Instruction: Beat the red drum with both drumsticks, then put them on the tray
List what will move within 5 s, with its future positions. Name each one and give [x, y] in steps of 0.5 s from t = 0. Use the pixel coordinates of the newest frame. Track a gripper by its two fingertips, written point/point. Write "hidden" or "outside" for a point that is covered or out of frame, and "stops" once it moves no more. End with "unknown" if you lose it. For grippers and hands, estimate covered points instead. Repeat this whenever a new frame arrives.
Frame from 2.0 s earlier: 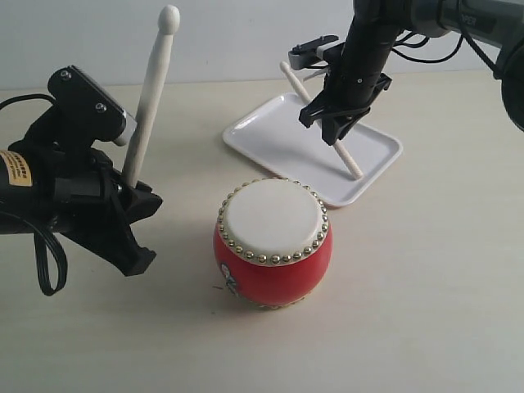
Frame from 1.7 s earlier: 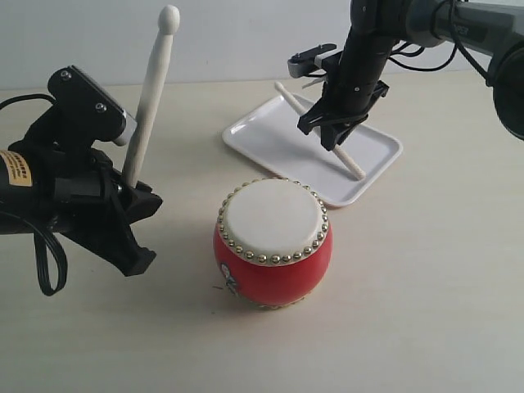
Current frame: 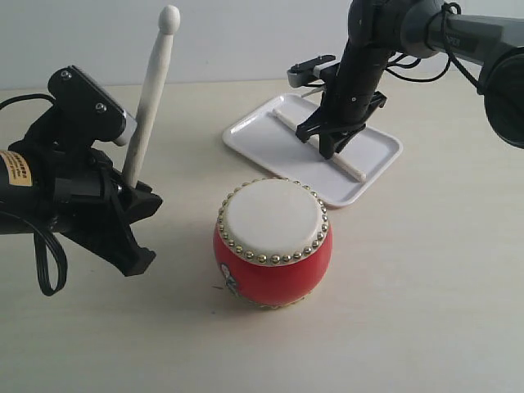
white wooden drumstick: [146, 115] [146, 115] [129, 95] [119, 97] [114, 104] [113, 106] [121, 114] stops
robot's left gripper: [147, 196]/[157, 207] [147, 196]/[157, 207] [146, 179]/[158, 187] [144, 191]/[156, 198] [193, 182]/[203, 192] [187, 183]/[193, 189] [198, 206]/[203, 214] [200, 197]/[204, 206] stops
robot's right gripper: [325, 156]/[333, 152] [318, 158]/[338, 148] [317, 104]/[335, 103] [304, 85]/[318, 86] [308, 84]/[313, 83] [232, 117]/[240, 100] [152, 130]/[173, 96] [126, 130]/[154, 96] [108, 155]/[138, 120] [105, 146]/[131, 116] [100, 121]/[120, 104]

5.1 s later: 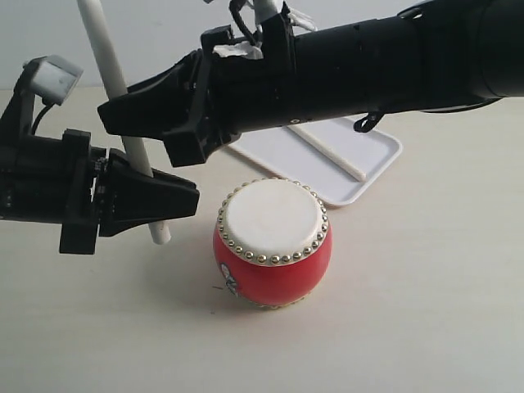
white wooden drumstick: [123, 111] [198, 99] [273, 87] [332, 83] [332, 112] [332, 126] [332, 129] [329, 131] stops
robot's left gripper: [200, 196]/[205, 204] [194, 183]/[212, 218] [195, 185]/[208, 208] [193, 196]/[193, 196] [193, 193]/[193, 194] [193, 191]/[194, 191] [193, 190]/[194, 191] [162, 172]/[162, 172] [34, 133]/[35, 133] outside outside
robot's right gripper: [102, 119]/[115, 107] [102, 121]/[113, 111] [225, 1]/outside [324, 95]/[332, 89] [323, 119]/[331, 114] [322, 127]/[330, 121] [320, 128]/[331, 120] [369, 81]/[369, 81] [457, 90]/[458, 90] outside outside

